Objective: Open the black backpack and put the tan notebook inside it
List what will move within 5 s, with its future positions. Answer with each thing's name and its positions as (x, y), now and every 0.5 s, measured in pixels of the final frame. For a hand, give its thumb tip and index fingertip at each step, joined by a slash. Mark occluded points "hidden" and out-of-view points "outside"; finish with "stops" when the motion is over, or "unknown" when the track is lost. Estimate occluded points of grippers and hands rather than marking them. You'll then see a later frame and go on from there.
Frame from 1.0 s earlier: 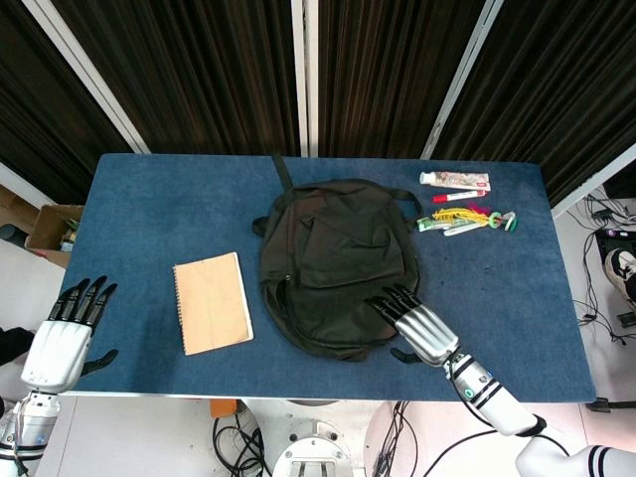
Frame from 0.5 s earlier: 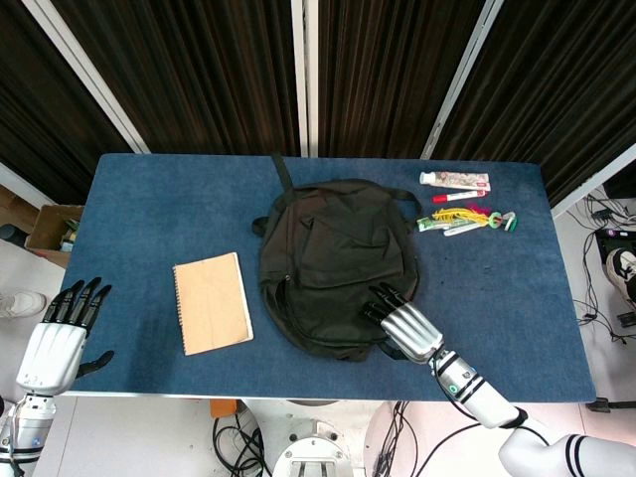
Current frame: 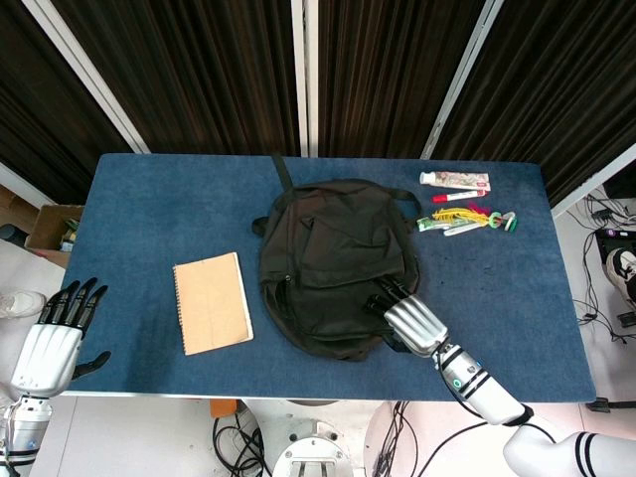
black backpack: (339, 268) (339, 268) (338, 268) (338, 268) (338, 268) (341, 267) (348, 264) (350, 263) (349, 263) (343, 263) (326, 267)
tan spiral notebook: (213, 303) (213, 303) (213, 303) (213, 303) (219, 301) (234, 294) (245, 286) (247, 281) (240, 281) (232, 288) (260, 305)
left robot hand: (110, 353)/(107, 286) (121, 350)/(127, 284) (150, 342)/(169, 287) (167, 322)/(190, 274) (187, 319)/(209, 275) (206, 313)/(224, 274) (217, 304)/(236, 269) (221, 299)/(238, 275) (220, 294)/(228, 279) (210, 307)/(217, 293) (238, 323)/(248, 314)
right robot hand: (376, 331)/(365, 306) (352, 302)/(349, 284) (364, 268)/(362, 241) (360, 262)/(359, 236) (359, 262)/(358, 236) (359, 262)/(358, 236) (360, 261)/(359, 234) (361, 261)/(360, 234) (361, 261)/(360, 234) (343, 258)/(342, 230) (321, 255)/(319, 224)

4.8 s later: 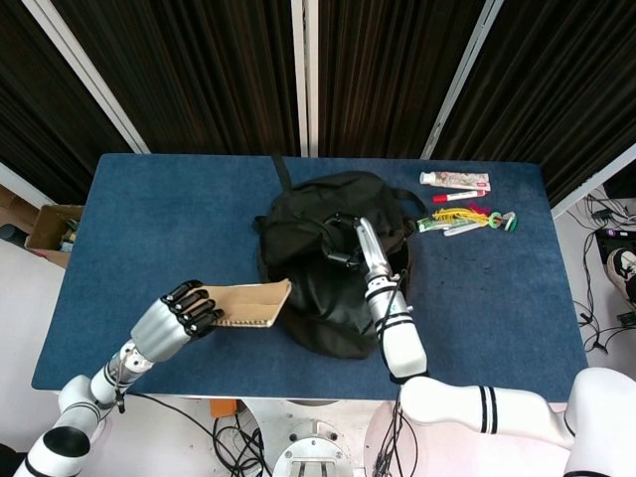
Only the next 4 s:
black backpack: (335, 263) (312, 271) (310, 272) stops
tan spiral notebook: (238, 303) (291, 307) (297, 303) (303, 295) (303, 283) (302, 275) (299, 275) (297, 275) hidden
left robot hand: (215, 324)/(223, 313) (273, 322)/(285, 316) (291, 320)/(303, 316) (306, 314)/(317, 311) (311, 299)/(322, 295) (307, 285)/(316, 275) (274, 290)/(285, 269) (211, 295)/(217, 265) (142, 299)/(141, 261)
right robot hand: (328, 255)/(327, 225) (310, 254)/(306, 224) (304, 257)/(301, 227) (301, 260)/(299, 229) (300, 264)/(298, 232) (299, 266)/(297, 235) (308, 263)/(304, 232) (313, 288)/(301, 250) (330, 326)/(321, 267)

